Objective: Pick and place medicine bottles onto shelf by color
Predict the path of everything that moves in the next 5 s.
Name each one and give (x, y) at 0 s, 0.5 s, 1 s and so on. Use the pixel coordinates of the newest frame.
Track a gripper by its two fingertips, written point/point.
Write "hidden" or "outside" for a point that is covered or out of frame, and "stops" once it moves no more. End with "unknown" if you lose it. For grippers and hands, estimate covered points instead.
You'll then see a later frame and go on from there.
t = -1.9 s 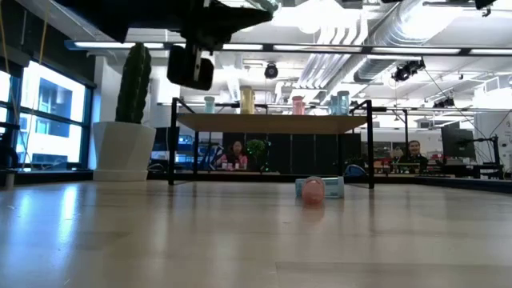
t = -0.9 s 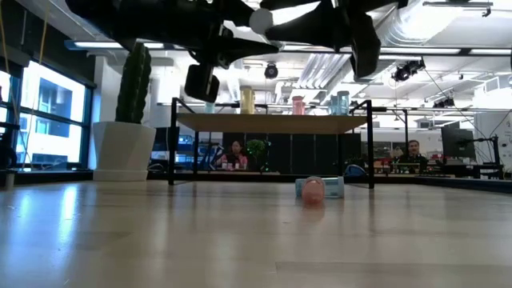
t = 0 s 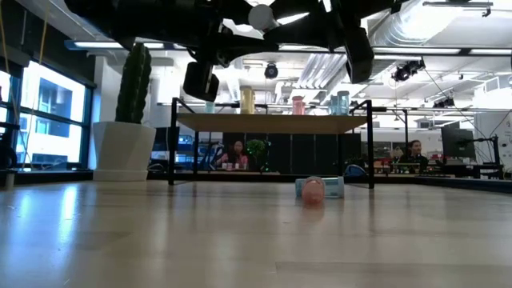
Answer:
translucent green medicine bottle: (266, 22) (265, 22) (263, 17) (266, 14) (269, 8) hidden hidden hidden hidden hidden hidden
robot's left gripper: (277, 46)/(280, 32) (277, 46)/(280, 32) (277, 49)/(281, 25) (275, 53)/(277, 22) (274, 37)/(270, 8) (273, 27)/(263, 5) (280, 17)/outside outside outside outside outside
robot's right gripper: (264, 37)/(261, 22) (264, 35)/(262, 25) (262, 29)/(259, 19) (263, 23)/(262, 14) (267, 13)/(267, 6) outside outside outside stops

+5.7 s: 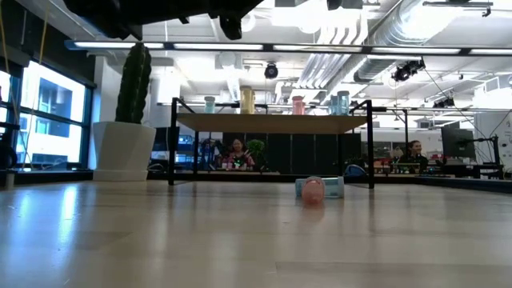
translucent green medicine bottle: hidden hidden (278, 2) (235, 11) (197, 20) (185, 38) (186, 58) (190, 61) (190, 65) (191, 66) (192, 61)
robot's left gripper: outside outside (281, 5)/outside (246, 17)/(248, 12) (197, 38)/(200, 35) (190, 48)/(193, 46) (189, 67)/(192, 66) (192, 70)/(195, 69) (192, 74)/(195, 73) (193, 73)/(195, 73) (196, 68)/(198, 66)
robot's right gripper: outside outside outside outside outside/(284, 7) (256, 11)/(264, 23) outside/(254, 11) outside (205, 15)/(211, 23) (191, 33)/(196, 40) (189, 39)/(194, 45)

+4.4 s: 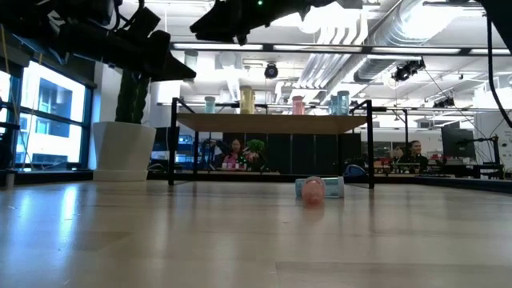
translucent green medicine bottle: (190, 67) (191, 62) (192, 57) (193, 55) (193, 54) (197, 53) (208, 52) (211, 61) (208, 75) (205, 88) (202, 77)
robot's left gripper: (192, 75)/(195, 74) (195, 70)/(197, 69) (196, 66)/(199, 64) (197, 64)/(199, 63) (198, 62)/(200, 60) (197, 61)/(201, 57) (196, 64)/(200, 60) (182, 52)/(187, 47) (172, 49)/(177, 43) stops
robot's right gripper: (193, 29)/(198, 36) (189, 38)/(194, 45) (190, 39)/(194, 45) (189, 37)/(192, 42) (189, 37)/(192, 42) (190, 41)/(193, 46) (200, 36)/(203, 40) (212, 41)/(215, 46) (199, 73)/(204, 77) (200, 80)/(206, 83) (197, 57)/(203, 60)

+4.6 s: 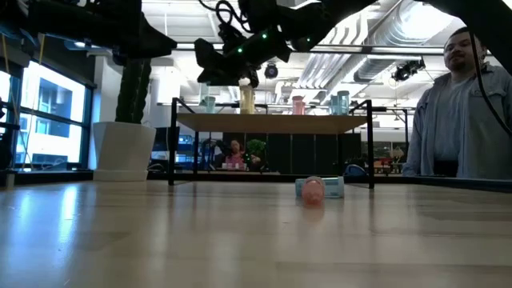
translucent green medicine bottle: (204, 90) (201, 74) (198, 58) (194, 51) (191, 47) (190, 46) (190, 46) (191, 37) (193, 19) (194, 8) (195, 7)
robot's left gripper: (172, 50)/(177, 44) (173, 53)/(178, 49) (178, 52)/(183, 49) (188, 61)/(193, 59) (192, 54)/(195, 51) (193, 52)/(195, 51) (193, 53)/(195, 51) (194, 44)/(196, 42) (197, 28)/(198, 24) (197, 11)/(197, 7) (197, 10)/(197, 5)
robot's right gripper: (201, 80)/(207, 83) (197, 54)/(203, 57) (196, 45)/(200, 49) (191, 34)/(194, 40) (188, 28)/(191, 34) (186, 26)/(189, 32) (186, 24)/(191, 33) (211, 8)/(214, 19) (199, 6)/(201, 18) outside/(194, 9) outside/(188, 3)

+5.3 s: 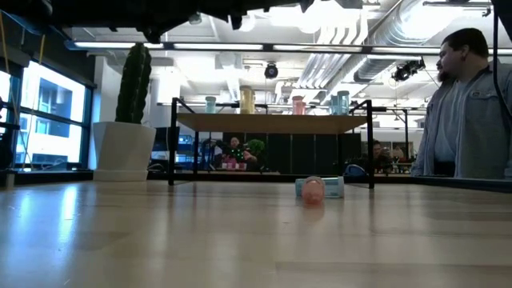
translucent green medicine bottle: (195, 8) (195, 9) (201, 31) (207, 54) (198, 68) (196, 74) (196, 71) (192, 67) stops
robot's left gripper: (197, 11)/(197, 6) (197, 11)/(197, 6) (193, 41)/(196, 34) (190, 49)/(191, 39) (187, 64)/(185, 51) (189, 69)/(186, 56) (189, 70)/(186, 58) (190, 67)/(187, 55) stops
robot's right gripper: outside/(188, 5) outside/(188, 4) (199, 14)/(200, 17) (206, 52)/(207, 56) (192, 67)/(193, 71) (191, 70)/(192, 74) (190, 67)/(192, 71) (187, 62)/(188, 66) (187, 62)/(188, 66) (187, 62)/(188, 67) (192, 55)/(194, 63)

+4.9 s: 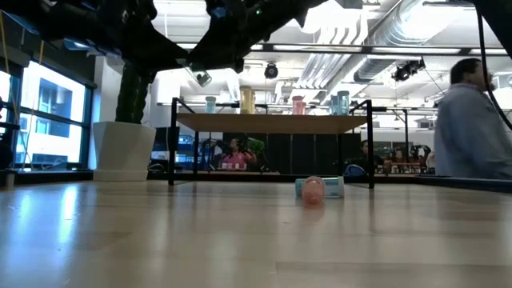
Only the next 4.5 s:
translucent green medicine bottle: (194, 68) (193, 52) (195, 51) (200, 72) (204, 93) (207, 103) stops
robot's left gripper: (190, 63)/(189, 57) (193, 56)/(192, 50) (191, 32)/(192, 30) (203, 68)/(205, 68) (205, 93)/(207, 93) (208, 98)/(210, 98) (204, 101)/(207, 101) (204, 100)/(208, 100) (195, 84)/(199, 84) (181, 59)/(186, 55)
robot's right gripper: (189, 60)/(191, 68) (209, 46)/(211, 54) (241, 20)/(243, 27) (249, 27)/(251, 34) (249, 28)/(251, 35) (250, 29)/(252, 35) (250, 29)/(252, 36) (250, 30)/(252, 37) (251, 31)/(253, 38) (269, 34)/(270, 42)

